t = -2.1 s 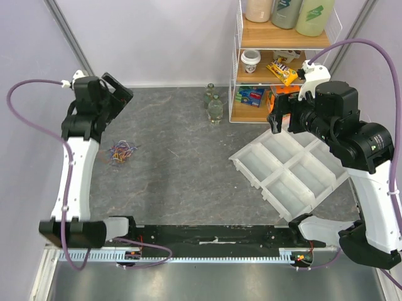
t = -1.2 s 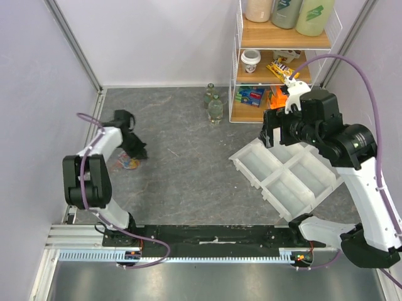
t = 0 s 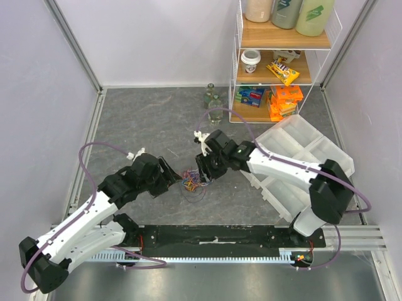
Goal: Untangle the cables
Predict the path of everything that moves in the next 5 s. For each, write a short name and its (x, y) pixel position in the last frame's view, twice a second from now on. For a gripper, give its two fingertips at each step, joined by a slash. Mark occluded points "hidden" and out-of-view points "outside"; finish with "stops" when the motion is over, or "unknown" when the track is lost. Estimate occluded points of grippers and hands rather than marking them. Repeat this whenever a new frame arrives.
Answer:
dark purple cable: (195, 186) (196, 187) (203, 179) (211, 153) (207, 152) (203, 171) (197, 174) (195, 172) (198, 167) (221, 153) (277, 145)
yellow cable: (190, 182) (191, 184) (195, 182) (195, 178) (177, 170) (167, 167) (167, 171) (168, 173) (168, 175) (164, 175) (159, 174)
blue cable: (192, 179) (194, 179) (198, 177) (196, 171) (178, 165) (170, 164) (172, 166) (174, 168) (171, 168) (165, 168) (160, 167)
purple cable: (190, 177) (192, 177) (196, 176) (194, 171) (177, 163) (168, 162) (168, 165) (169, 166) (167, 166) (162, 166) (158, 166)
white cable: (195, 180) (196, 180) (201, 179) (201, 172) (188, 166) (180, 169) (179, 170) (179, 170) (179, 171) (178, 170) (174, 167)
orange-red cable: (192, 179) (194, 180) (198, 180) (198, 174) (183, 167) (173, 166) (172, 169) (172, 171) (172, 172) (169, 171) (164, 169)
robot's left gripper: (168, 188)/(180, 178) (180, 191)/(191, 181) (194, 185)/(204, 178) (195, 180)/(199, 178) (171, 167)/(171, 167) (163, 166)/(163, 166) (163, 168)/(163, 168) (165, 173)/(165, 173) (165, 174)/(165, 174) (158, 172)/(158, 172) (154, 170)/(154, 170)
robot's right gripper: (201, 181)/(208, 177) (205, 191)/(207, 190) (212, 180)/(212, 180) (225, 143)/(225, 143) (223, 121)/(223, 121) (229, 177)/(229, 177) (223, 191)/(231, 185) (209, 176)/(216, 170) (214, 171)/(214, 171) (240, 119)/(240, 119) (310, 84)/(310, 84)

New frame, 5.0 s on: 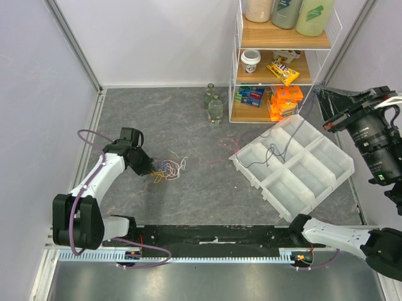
dark purple cable: (278, 145) (262, 132) (245, 119) (248, 113) (253, 107) (253, 108) (248, 108) (242, 109) (238, 107) (243, 107) (243, 112)
robot's left gripper: (154, 170)/(154, 170) (146, 161)/(158, 151) (191, 143)/(205, 151) (211, 144)/(221, 156) (191, 168)/(191, 168) (176, 170)/(176, 170) (169, 174)/(169, 174) (181, 145)/(191, 147) (209, 141)/(211, 148) (233, 134)/(233, 141) (235, 139)/(235, 139)
robot's right gripper: (313, 84)/(313, 84) (279, 84)/(279, 84) (270, 82)/(270, 82) (273, 81)/(273, 81) (284, 71)/(284, 71) (283, 64)/(283, 64) (298, 54)/(298, 54) (272, 67)/(272, 67) (265, 71)/(265, 71) stops

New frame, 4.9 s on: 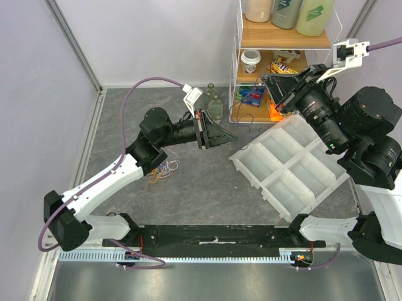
dark purple cable: (245, 112) (226, 117) (215, 121) (225, 128) (216, 166) (217, 164) (217, 166) (214, 165) (209, 155) (229, 139) (284, 111)
robot's left gripper: (238, 138)/(238, 138) (174, 137)/(174, 137) (125, 125)/(125, 125) (188, 116)/(188, 116) (228, 141)/(228, 141) (226, 144)/(226, 144) (227, 142)/(227, 142) (218, 135)/(218, 135) (200, 129)/(209, 121) (171, 135)/(185, 128) (174, 133)/(191, 130)
robot's right gripper: (264, 73)/(264, 73) (300, 80)/(300, 80) (314, 89)/(314, 89) (263, 109)/(263, 109) (226, 151)/(226, 151) (227, 151)/(227, 151) (220, 157)/(220, 157) (222, 148)/(222, 148) (220, 143)/(220, 143) (235, 123)/(235, 123) (294, 100)/(294, 100)

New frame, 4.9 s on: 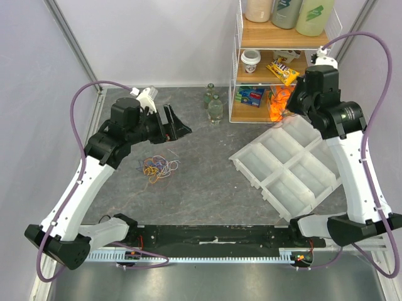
dark purple cable: (283, 110) (300, 123) (300, 128) (299, 127) (299, 127) (298, 128) (295, 129) (295, 130) (298, 132) stops
robot's left gripper: (174, 133)/(190, 130) (171, 136)/(188, 139) (167, 136)/(186, 141) (166, 136)/(184, 141) (165, 137)/(184, 142) (162, 138)/(181, 144) (158, 141)/(177, 146) (157, 142)/(176, 148) (147, 159)/(164, 151) (136, 167)/(141, 162) (137, 161)/(142, 154)
robot's right gripper: (291, 100)/(291, 100) (315, 111)/(315, 111) (304, 125)/(304, 125) (303, 127)/(303, 127) (304, 130)/(304, 130) (306, 130)/(306, 130) (301, 137)/(301, 137) (300, 133)/(309, 139) (229, 141)/(241, 140) (211, 173)/(221, 169) (195, 174)/(204, 169)

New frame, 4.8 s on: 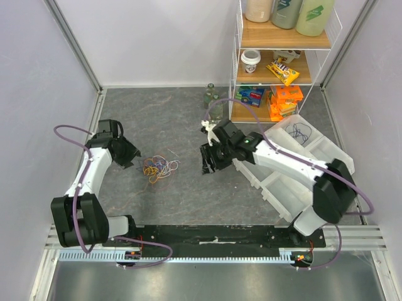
yellow cable: (152, 171) (152, 171) (150, 171) (151, 139) (155, 142) (157, 145) (158, 150) (169, 148) (194, 143) (202, 142) (219, 134)
blue cable: (157, 166) (157, 166) (157, 165) (159, 142) (162, 140) (162, 139) (160, 140) (170, 138) (165, 127) (138, 140) (134, 150)
purple cable: (153, 164) (153, 164) (152, 163) (156, 134) (159, 132) (160, 133) (158, 136) (160, 132) (153, 123) (120, 137) (114, 152)
white cable: (167, 166) (167, 166) (166, 166) (165, 149) (170, 157) (172, 164) stops
orange-red cable: (160, 169) (160, 169) (159, 167) (161, 144) (167, 157) (171, 166) stops
robot's left gripper: (133, 163)/(140, 156) (141, 162)/(145, 157) (142, 158)/(142, 158) (141, 121)/(141, 121) (148, 126)/(148, 126) (148, 129)/(148, 129) (149, 134)/(149, 134) (148, 131)/(148, 131) (142, 117)/(142, 117) (115, 122)/(115, 122) (102, 140)/(102, 140)
robot's right gripper: (203, 173)/(212, 169) (193, 175)/(202, 170) (194, 173)/(202, 168) (190, 165)/(198, 160) (174, 149)/(183, 140) (155, 158)/(162, 151) (157, 151)/(165, 145) (175, 158)/(175, 158) (237, 160)/(237, 160) (276, 147)/(276, 147) (307, 124)/(307, 124)

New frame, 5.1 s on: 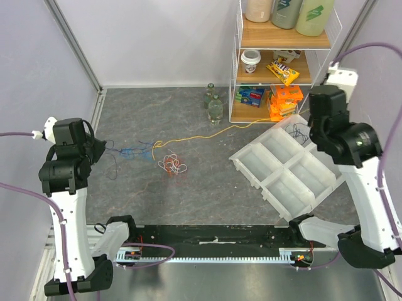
yellow cable: (225, 131) (245, 127) (333, 135) (362, 145) (335, 115) (307, 109) (293, 128) (289, 128) (286, 132) (294, 135) (298, 132)
blue cable: (136, 152) (135, 155) (114, 166) (129, 172) (145, 178) (145, 182) (148, 182) stops
purple cable: (115, 157) (115, 160) (106, 160) (115, 164) (128, 172) (132, 176) (136, 176) stops
robot's left gripper: (100, 144)/(100, 144) (97, 150)/(97, 150) (98, 153)/(98, 153) (105, 152)/(105, 152) (119, 163)/(119, 163) (125, 163)/(125, 163) (131, 163)/(131, 163) (130, 163)/(130, 163) (131, 163)/(131, 163) stops
robot's right gripper: (325, 113)/(325, 113) (375, 100)/(375, 100) outside outside (373, 80)/(373, 80) (331, 64)/(331, 64) (316, 85)/(316, 85) (307, 83)/(307, 83) (305, 114)/(305, 114) (290, 130)/(290, 130) (317, 84)/(317, 84)

